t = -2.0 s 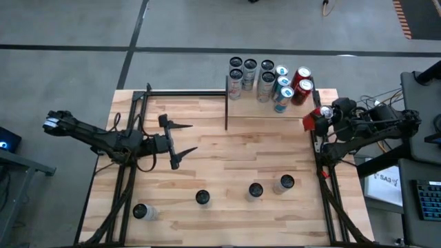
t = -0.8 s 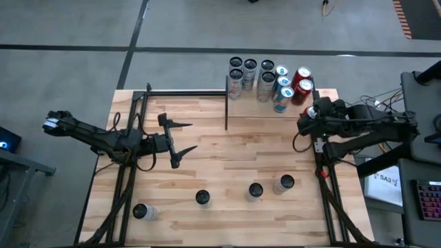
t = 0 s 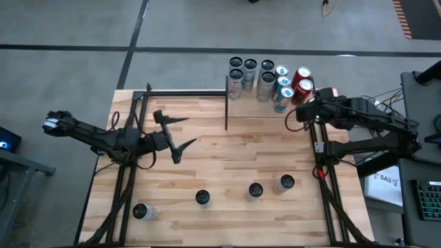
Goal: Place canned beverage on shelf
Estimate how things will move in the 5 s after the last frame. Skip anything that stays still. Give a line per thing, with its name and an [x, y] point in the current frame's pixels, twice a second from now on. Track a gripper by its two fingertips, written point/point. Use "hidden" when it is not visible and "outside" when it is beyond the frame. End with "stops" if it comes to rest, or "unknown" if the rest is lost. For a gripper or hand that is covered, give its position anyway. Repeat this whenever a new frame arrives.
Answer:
red soda can: [307, 113] [304, 109] [303, 106] stops
robot's left gripper: [189, 119]/[196, 138] [182, 113]/[191, 132] [180, 112]/[189, 131] [180, 111]/[189, 129] [180, 111]/[189, 129] [180, 111]/[189, 129] [179, 109]/[189, 127] [179, 109]/[189, 127] [179, 109]/[189, 127] [180, 109]/[189, 127] [183, 114]/[191, 133]
robot's right gripper: [303, 104]/[316, 100] [300, 101]/[313, 99] [298, 99]/[311, 98] [295, 96]/[308, 96] [295, 96]/[310, 95] [295, 94]/[310, 93] [295, 91]/[311, 91] [294, 91]/[310, 91] [296, 85]/[312, 84] [286, 94]/[300, 92] [266, 111]/[273, 103]

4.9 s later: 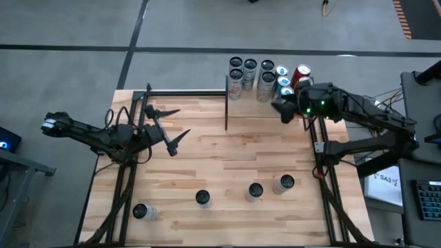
silver can with black lid: [204, 200] [204, 200] [204, 200] [204, 200] [204, 199] [206, 193] [207, 183] [209, 174] [207, 172] [206, 170] [204, 169]
robot's left gripper: [180, 110]/[190, 128] [196, 147]/[194, 168] [197, 171]/[198, 192] [205, 188]/[204, 208] [207, 191]/[206, 210] [205, 181]/[207, 199] [202, 177]/[203, 193] [192, 180]/[196, 199] [188, 168]/[194, 187] [187, 165]/[193, 184] [186, 165]/[191, 184]
robot's right gripper: [271, 103]/[280, 96] [256, 142]/[260, 131] [248, 164]/[250, 152] [237, 182]/[239, 169] [233, 202]/[234, 188] [228, 198]/[230, 186] [212, 196]/[214, 183] [206, 178]/[212, 167] [205, 172]/[212, 164] [203, 173]/[210, 165] [199, 173]/[206, 165]

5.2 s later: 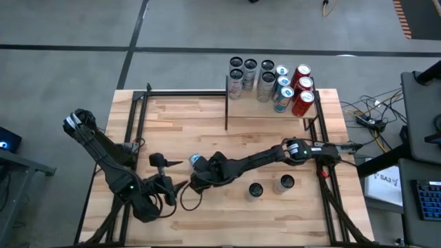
silver can with black lid: [203, 168] [204, 166] [207, 160] [209, 153] [215, 147] [226, 140] [225, 140] [220, 140] [216, 139] [209, 143] [198, 159]
robot's left gripper: [183, 162]/[188, 180] [172, 149]/[178, 165] [171, 149]/[178, 165] [174, 150]/[180, 167] [183, 163]/[183, 183] [199, 129]/[203, 151] [212, 124]/[215, 145] [220, 125]/[223, 146] [219, 126]/[222, 140] [212, 133]/[213, 147] [205, 155]/[200, 169]
robot's right gripper: [198, 173]/[206, 165] [196, 171]/[207, 160] [201, 177]/[209, 166] [204, 168]/[209, 159] [220, 145]/[228, 134] [227, 144]/[235, 133] [218, 140]/[226, 130] [210, 141]/[218, 131] [211, 140]/[219, 130] [213, 148]/[225, 132] [207, 171]/[209, 151]

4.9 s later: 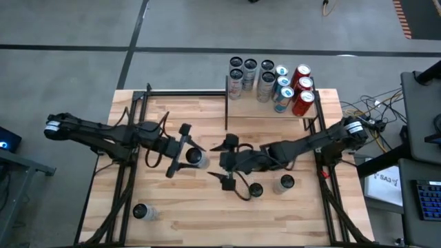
silver can with black lid: [198, 158] [198, 161] [201, 158] [210, 151] [221, 141] [233, 130] [254, 110] [244, 106] [244, 103] [245, 100] [247, 99]
robot's left gripper: [205, 152]/[200, 166] [207, 155]/[201, 169] [207, 152]/[201, 170] [208, 146]/[204, 164] [209, 143]/[204, 162] [208, 128]/[208, 149] [201, 117]/[204, 138] [198, 117]/[200, 137] [195, 116]/[197, 136] [183, 107]/[188, 127] [184, 108]/[188, 127]
robot's right gripper: [208, 172]/[210, 152] [198, 170]/[199, 152] [199, 165]/[200, 153] [209, 160]/[210, 148] [217, 156]/[218, 144] [233, 139]/[237, 127] [244, 115]/[253, 109] [236, 109]/[245, 105] [235, 104]/[244, 101] [238, 103]/[248, 101] [240, 102]/[250, 99]

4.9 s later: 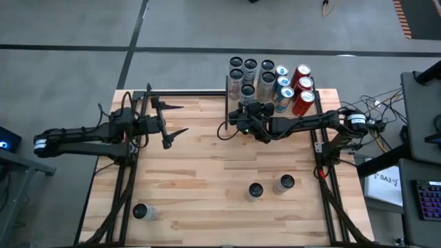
robot's right gripper: [240, 102]/[250, 100] [240, 100]/[254, 97] [238, 97]/[252, 93] [237, 89]/[253, 84] [237, 78]/[253, 72] [219, 102]/[230, 91] [241, 104]/[243, 103] [244, 98]/[244, 98] [248, 93]/[248, 93] [255, 100]/[255, 99] [255, 91]/[256, 91]

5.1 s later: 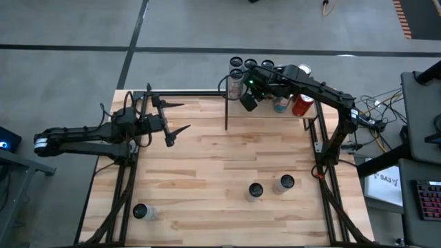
robot's left gripper: [185, 105]/[190, 124] [184, 104]/[190, 123] [184, 104]/[190, 123] [184, 104]/[190, 124] [190, 120]/[189, 140] [203, 142]/[200, 160] [208, 150]/[204, 166] [212, 151]/[210, 168] stops
robot's right gripper: [256, 91]/[256, 91] [252, 94]/[252, 94] [250, 90]/[250, 90] [248, 95]/[248, 94] [248, 125]/[248, 124] [236, 139]/[236, 139] [233, 140]/[233, 139] [233, 140]/[233, 139] [246, 149]/[246, 148] [250, 160]/[250, 160] [249, 176]/[251, 162]

